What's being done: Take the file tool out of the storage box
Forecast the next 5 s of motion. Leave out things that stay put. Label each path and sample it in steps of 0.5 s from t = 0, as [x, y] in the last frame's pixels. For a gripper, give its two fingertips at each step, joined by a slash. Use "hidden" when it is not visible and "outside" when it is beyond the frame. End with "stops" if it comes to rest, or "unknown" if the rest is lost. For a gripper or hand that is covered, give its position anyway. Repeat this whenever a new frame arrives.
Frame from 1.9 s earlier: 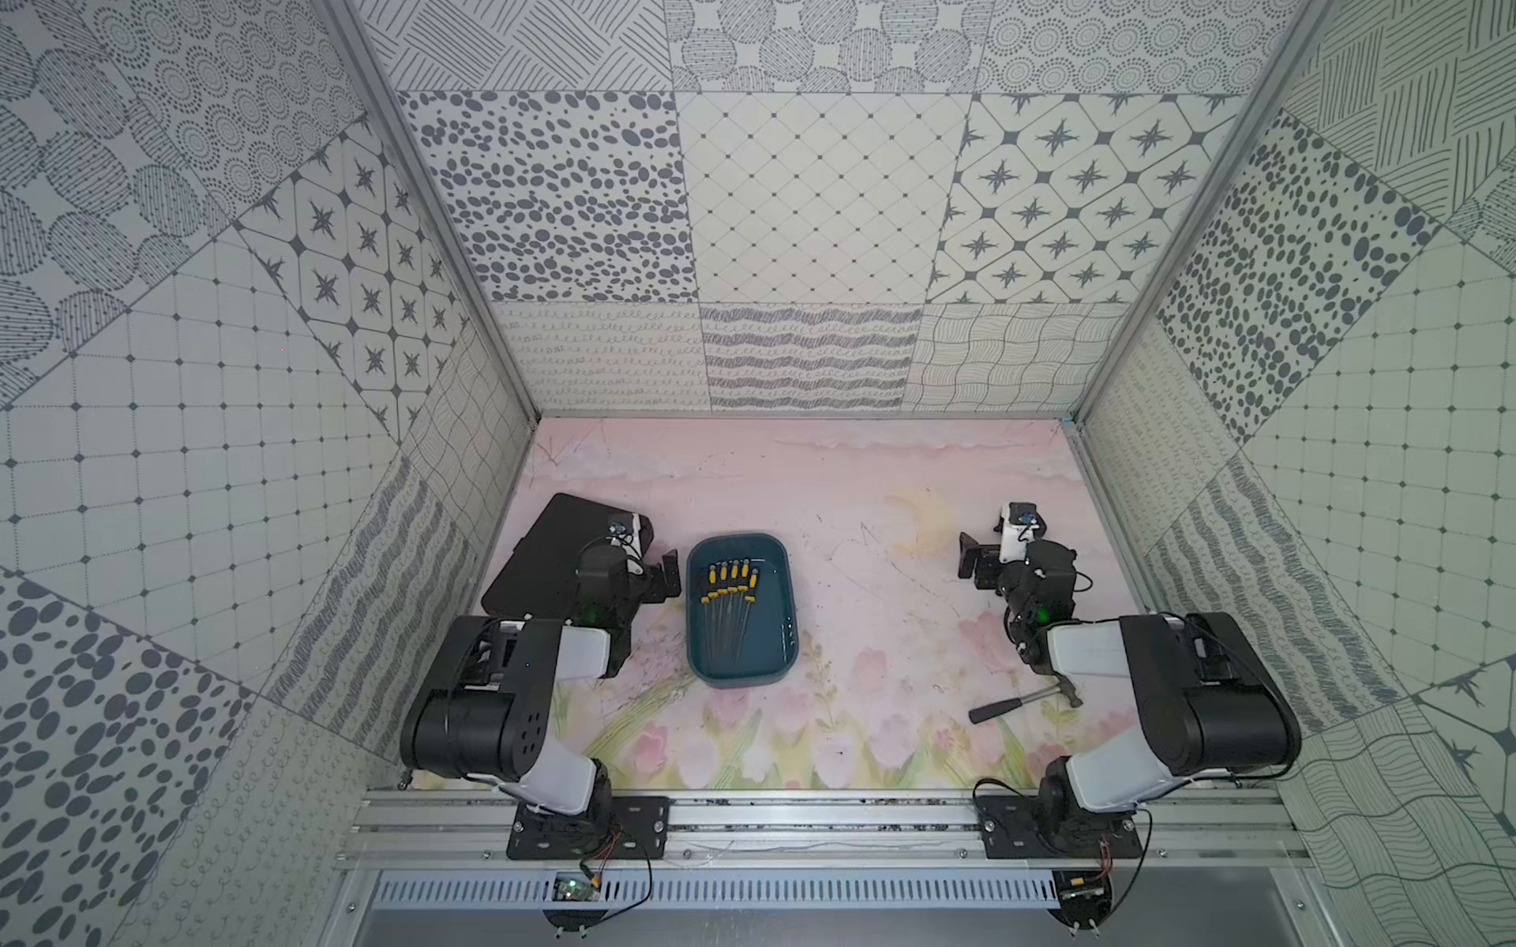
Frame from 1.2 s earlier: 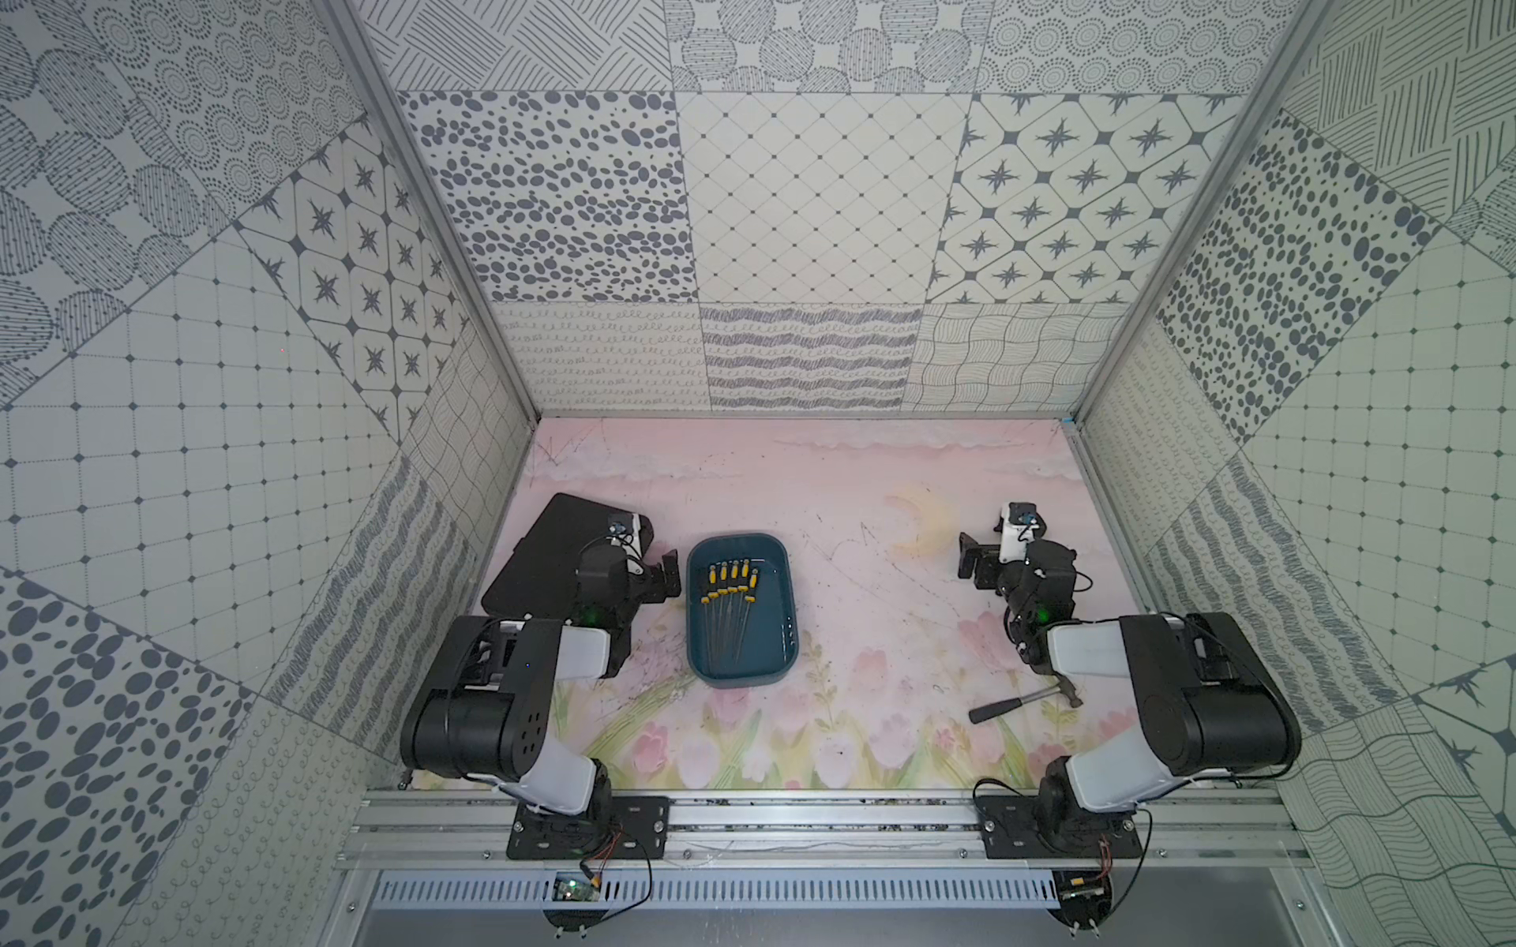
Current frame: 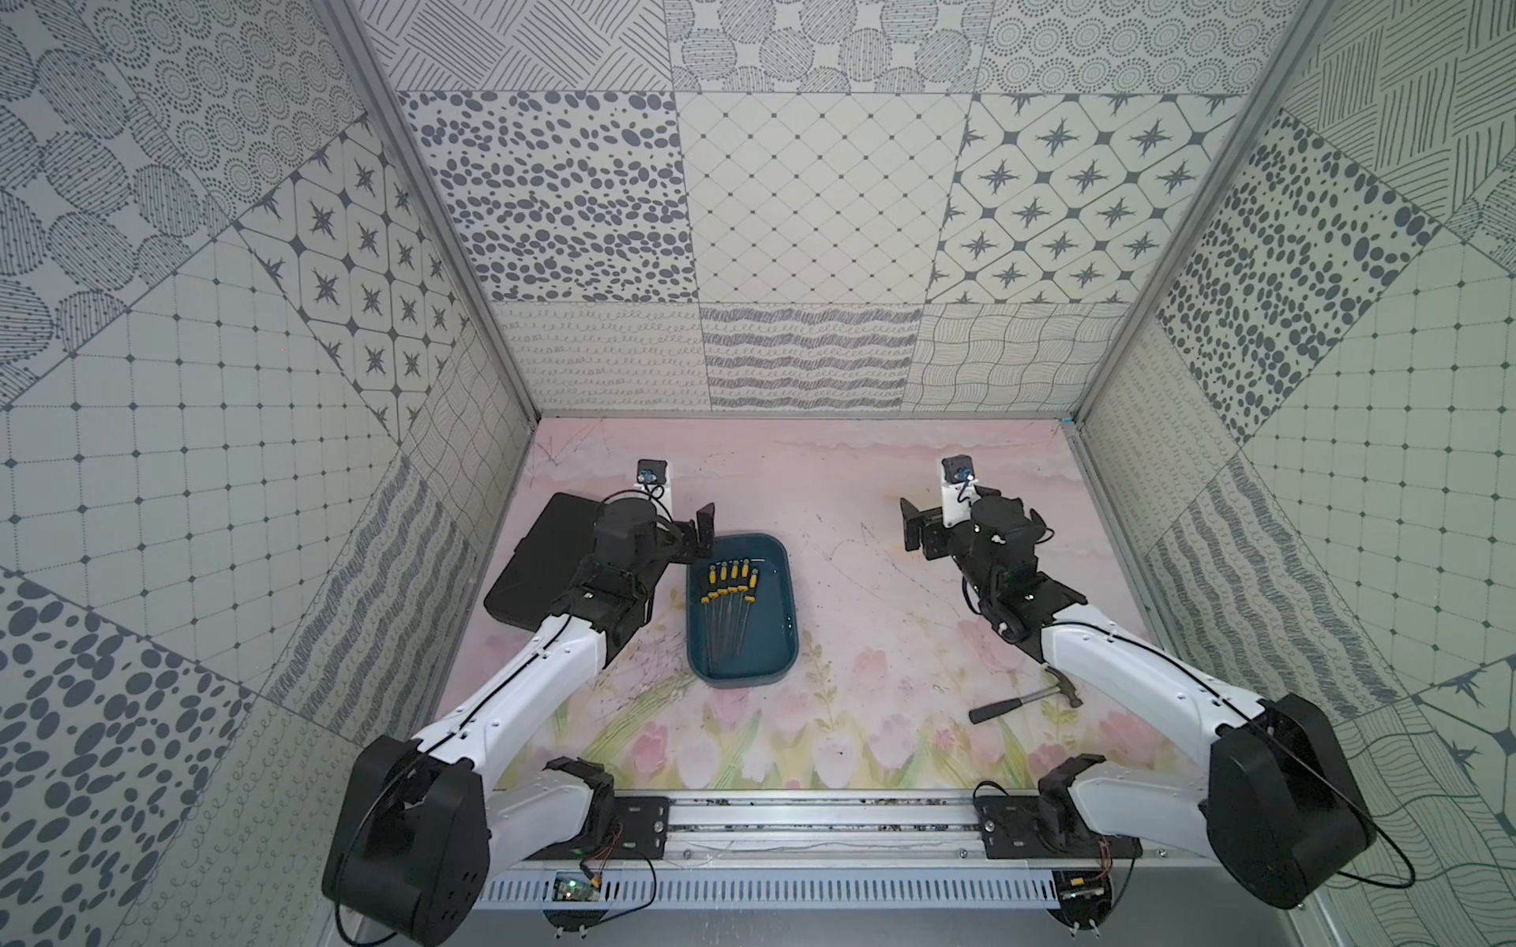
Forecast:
file with yellow-black handle: [746, 611] [746, 611] [746, 611] [746, 611] [746, 611] [746, 611] [748, 613] [766, 619] [783, 620] [792, 612] [797, 611]
robot's left gripper: [652, 502]/[711, 507] [711, 547]/[763, 554] [753, 578]/[778, 580] [759, 579]/[779, 580] [751, 579]/[771, 581] [754, 579]/[769, 581] [757, 573]/[766, 574] [767, 566]/[776, 564] [776, 569]/[784, 565] stops
robot's right gripper: [904, 501]/[963, 487] [879, 540]/[929, 526] [887, 578]/[935, 566] [889, 584]/[937, 572] [890, 585]/[938, 573] [891, 585]/[941, 573] [884, 590]/[932, 576] [840, 623]/[867, 613] [810, 634]/[830, 627] [802, 640]/[816, 635] [798, 641]/[808, 637]

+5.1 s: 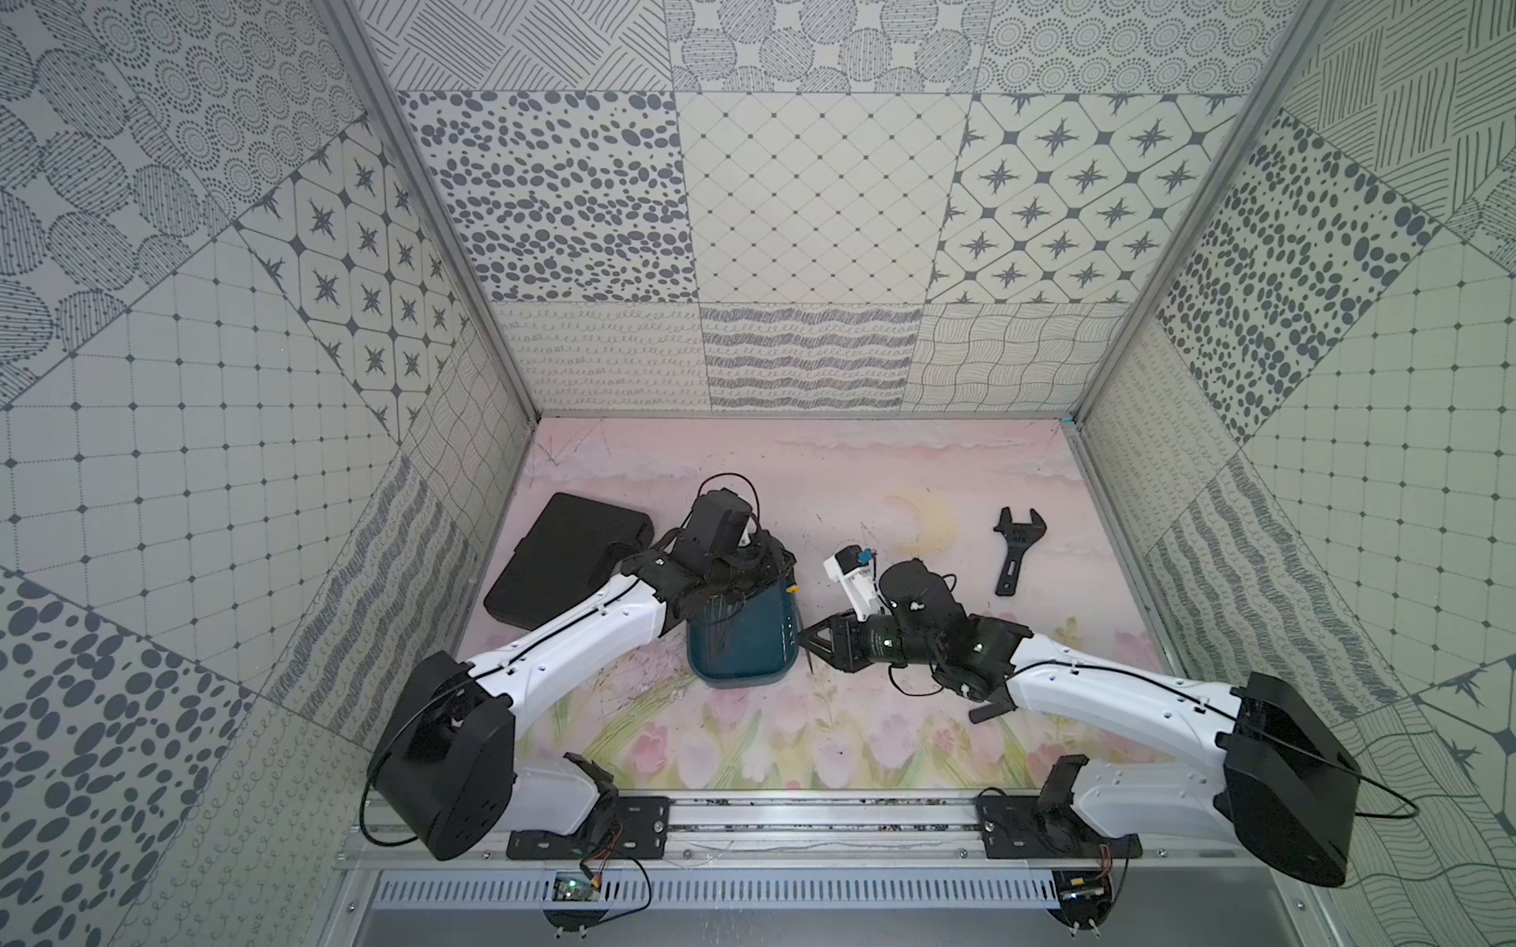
file with yellow-black handle: [798, 611] [803, 608] [850, 585] [929, 575] [926, 580] stops
robot's left gripper: [786, 565]/[793, 560] [788, 562]/[796, 557] [778, 552]/[811, 535] [748, 543]/[802, 536] [724, 584]/[780, 582] [723, 593]/[778, 591] [723, 596]/[778, 594] [723, 592]/[778, 589] [725, 588]/[771, 586] [742, 572]/[766, 572] [744, 561]/[762, 562]
robot's right gripper: [797, 640]/[806, 637] [805, 639]/[808, 639] [829, 626]/[832, 625] [926, 604]/[930, 604] [928, 599]/[932, 599] [930, 598]/[933, 598] [935, 605]/[939, 605] [934, 613]/[943, 613] [924, 582]/[944, 582] [896, 588]/[920, 584] [894, 597]/[918, 592]

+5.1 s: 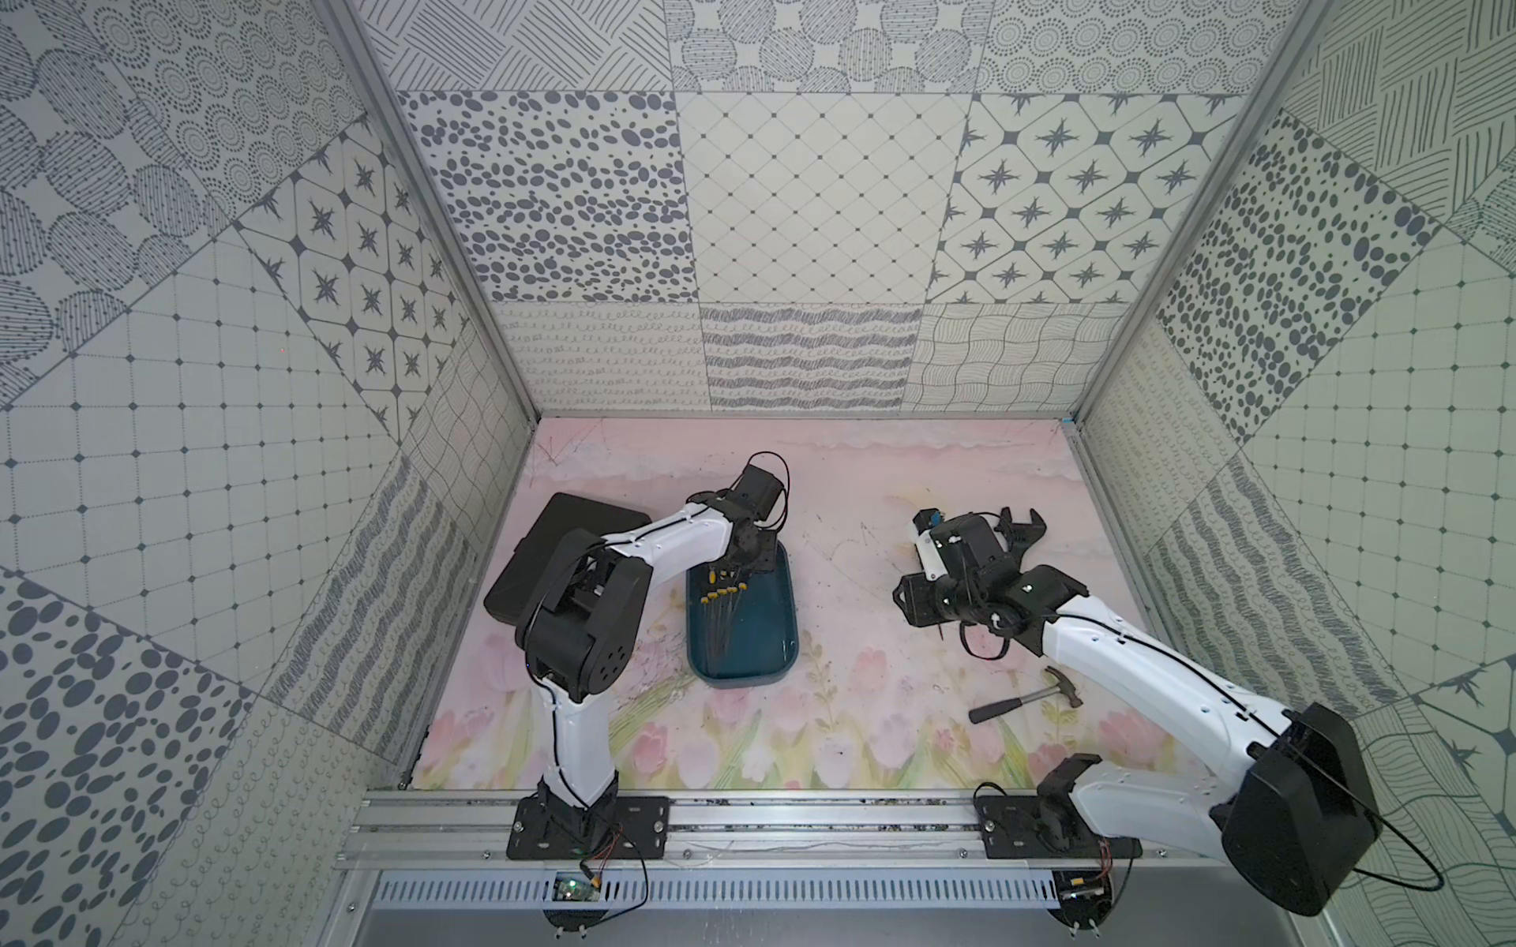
file with yellow-black handle: [737, 608] [737, 608] [739, 611] [774, 612] [797, 608] [805, 604] [807, 602] [808, 599] [824, 582] [910, 573] [911, 581]
robot's left gripper: [744, 560]/[762, 561] [745, 564]/[756, 565] [748, 571]/[756, 572] [776, 553]/[783, 551] [804, 541]/[808, 539] [811, 530]/[814, 527] [813, 525]/[814, 523] [811, 521]/[812, 520] [797, 505]/[816, 500] [746, 525]/[790, 517] [724, 576]/[777, 569]
robot's right gripper: [894, 596]/[919, 592] [895, 596]/[919, 592] [882, 606]/[903, 601] [825, 633]/[835, 627] [813, 626]/[818, 621] [810, 630]/[811, 625] [806, 636]/[805, 634] [806, 633]/[805, 632] [822, 621]/[823, 620] [905, 603]/[908, 603] [914, 603]/[918, 603]

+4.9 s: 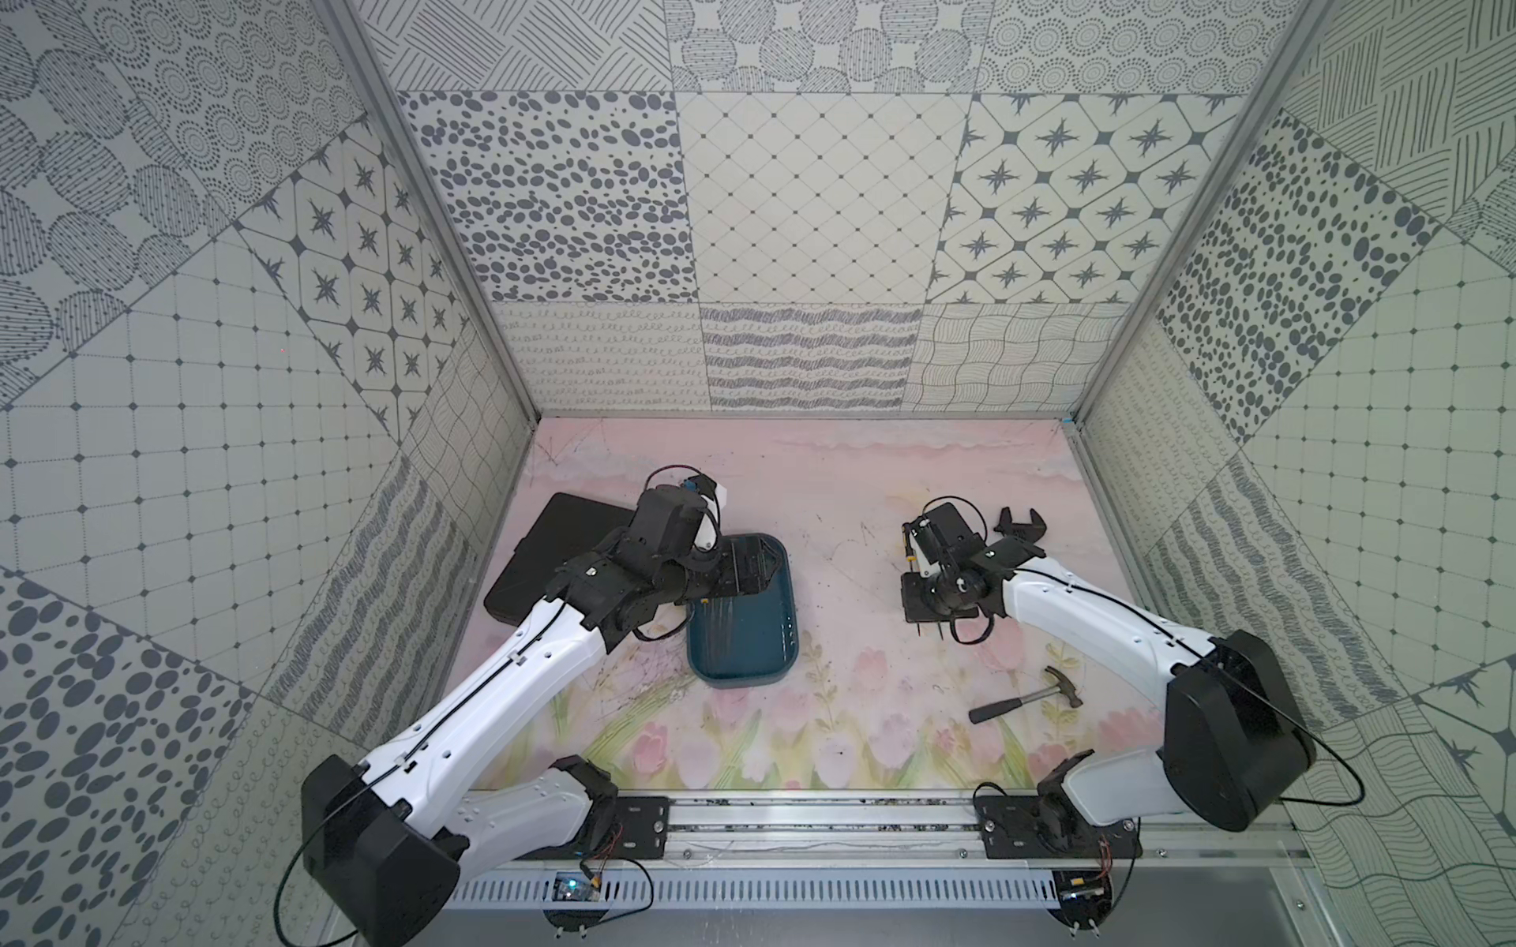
robot's left gripper: [726, 567]/[779, 560] [722, 593]/[776, 589] [723, 597]/[777, 593] [722, 590]/[777, 585] [729, 585]/[774, 583] [738, 575]/[768, 575] [740, 563]/[761, 563] [732, 564]/[752, 563] [732, 570]/[747, 570] [738, 571]/[746, 571] [750, 566]/[758, 563]
robot's right gripper: [915, 605]/[918, 605] [912, 608]/[915, 608] [911, 614]/[915, 614] [909, 617]/[916, 617] [905, 609]/[922, 608] [875, 597]/[902, 593] [871, 603]/[898, 597] [869, 603]/[895, 597] [870, 606]/[896, 599] [865, 613]/[890, 605] [823, 622]/[839, 615]

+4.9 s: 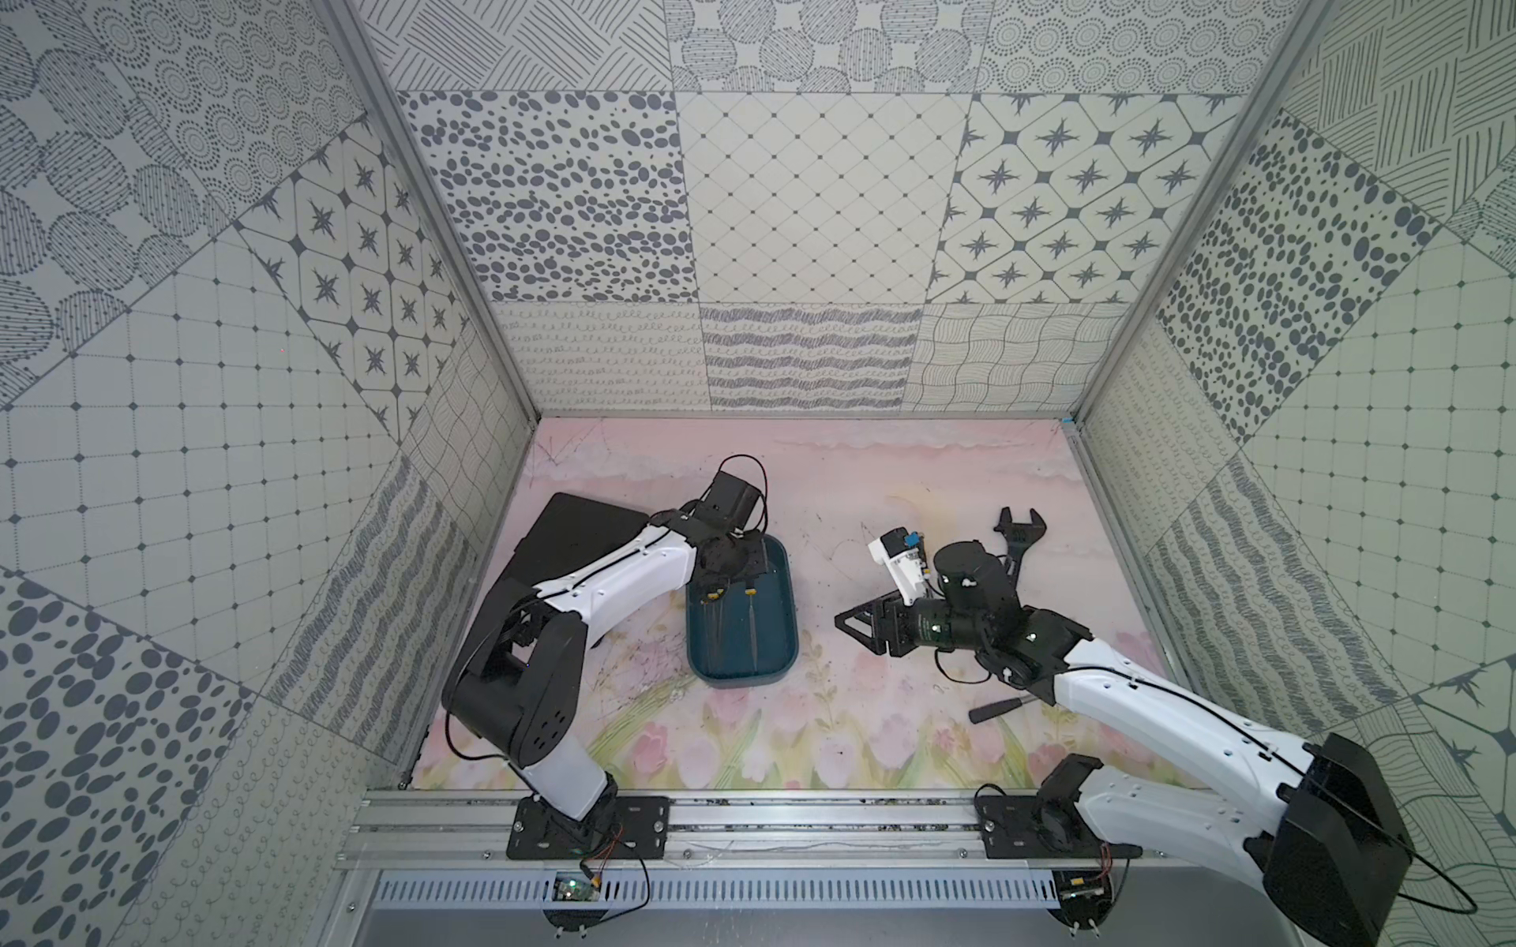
file with yellow-black handle: [751, 613] [777, 604] [783, 600] [789, 597] [820, 591] [881, 590] stops
robot's left gripper: [746, 567]/[754, 565] [766, 555]/[773, 551] [772, 553]/[779, 548] [775, 548]/[783, 544] [763, 534]/[811, 514] [745, 558]/[799, 546] [734, 591]/[789, 584] [727, 602]/[783, 596] [726, 600]/[782, 594] [725, 592]/[780, 586] [731, 575]/[765, 570]
robot's right gripper: [835, 622]/[853, 615] [790, 639]/[804, 633] [785, 632]/[792, 629] [791, 628]/[794, 628] [827, 625]/[829, 625] [887, 617]/[890, 617] [890, 612]/[893, 612] [890, 610]/[892, 610] [890, 617]/[893, 617] [886, 615]/[894, 614] [866, 592]/[893, 589]

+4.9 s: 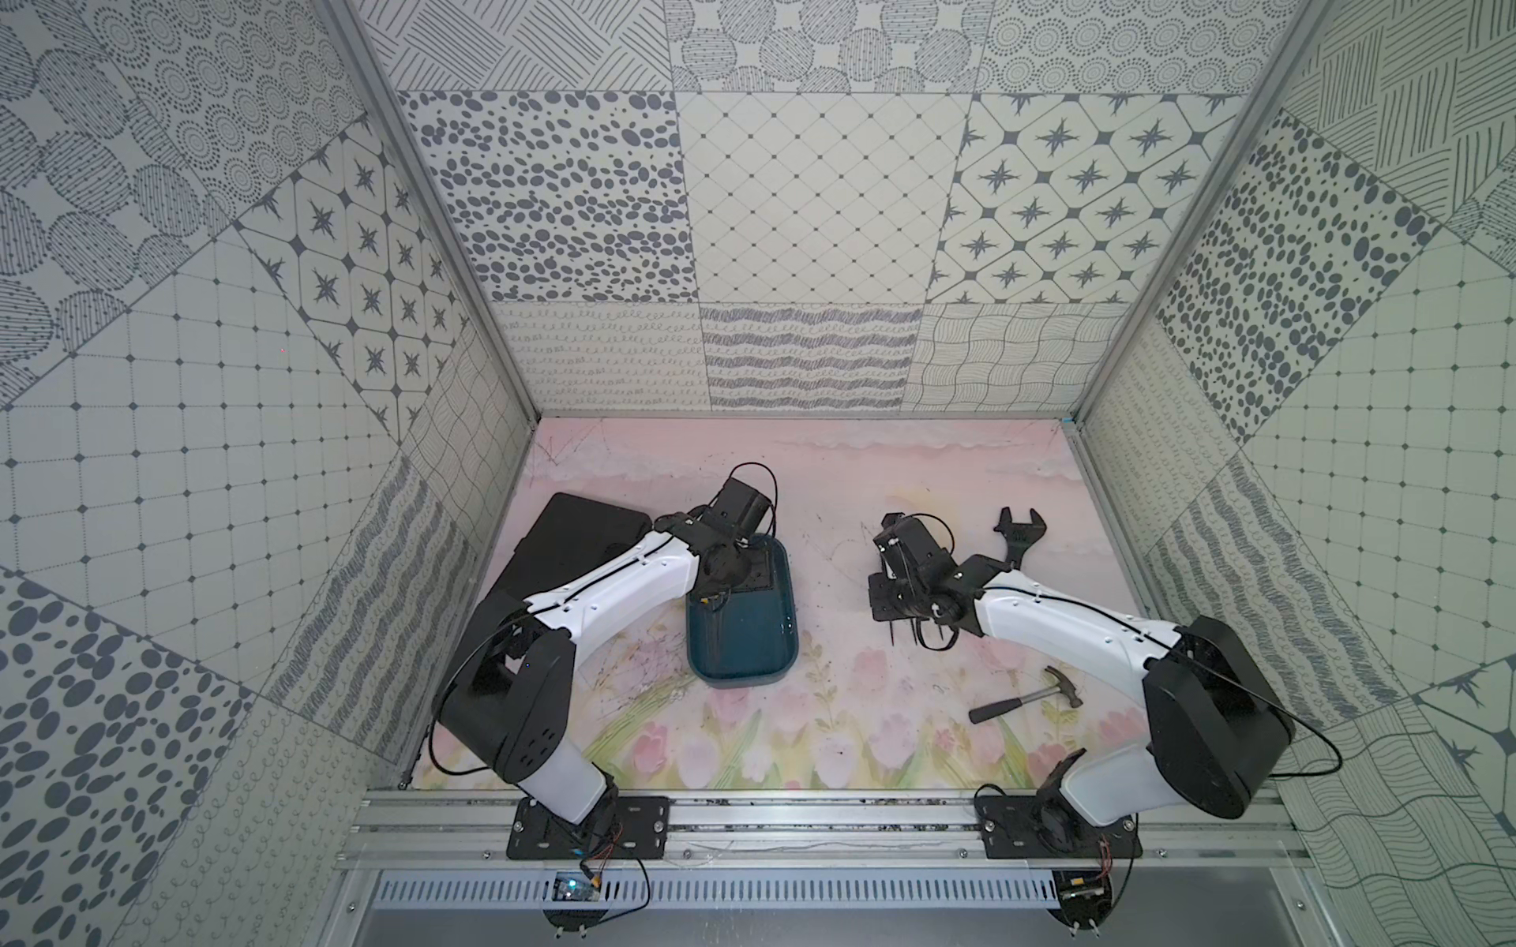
file with yellow-black handle: [720, 611] [720, 611] [720, 611] [728, 612] [735, 613] [743, 613] [751, 610] [759, 607] [762, 601] [787, 593] [840, 581]
robot's left gripper: [730, 579]/[769, 574] [729, 561]/[754, 557] [720, 561]/[743, 558] [720, 572]/[737, 570] [726, 580]/[735, 579] [735, 568]/[744, 565] [746, 563]/[755, 559] [747, 561]/[755, 557] [747, 553]/[755, 549] [730, 546]/[775, 524] [712, 553]/[765, 535]
robot's right gripper: [872, 594]/[894, 592] [858, 607]/[888, 601] [857, 606]/[887, 599] [859, 611]/[889, 604] [852, 617]/[880, 610] [806, 620]/[821, 614] [764, 638]/[774, 632] [762, 637]/[770, 633] [764, 629]/[767, 628] [774, 624]/[777, 623] [852, 605]/[856, 605]

